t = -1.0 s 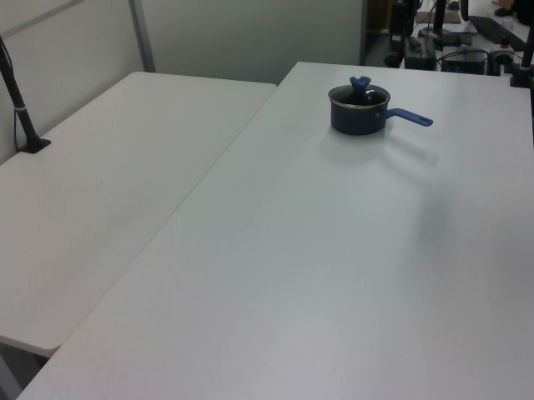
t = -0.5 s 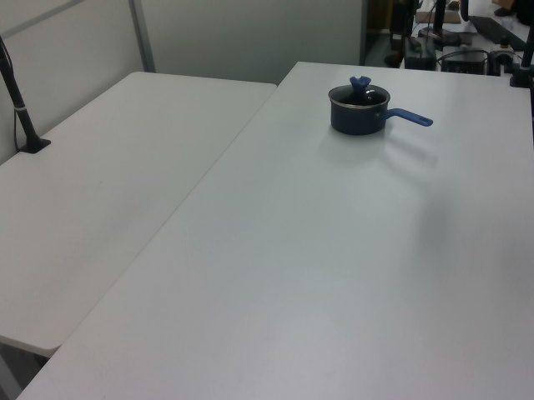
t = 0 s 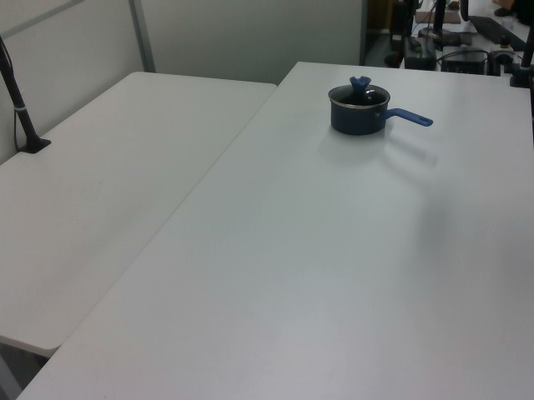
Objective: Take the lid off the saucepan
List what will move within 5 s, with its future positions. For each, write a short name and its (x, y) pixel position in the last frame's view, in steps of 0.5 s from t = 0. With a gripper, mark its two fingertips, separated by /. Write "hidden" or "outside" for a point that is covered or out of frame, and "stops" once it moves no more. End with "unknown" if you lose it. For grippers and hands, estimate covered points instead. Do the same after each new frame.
glass lid with blue knob: (359, 95) (359, 95) (359, 95) (359, 95) (359, 95) (358, 95) (357, 92) (384, 103) (393, 161) (394, 179) (393, 180)
gripper: (406, 35)/(396, 51) (406, 40)/(400, 56) (402, 44)/(391, 59) (386, 65)/(358, 69) (372, 80)/(343, 79) (369, 85)/(345, 86) (365, 79)/(345, 81) (386, 85)/(373, 96) (401, 156)/(392, 171) (399, 152)/(386, 174) (402, 79)/(382, 98)

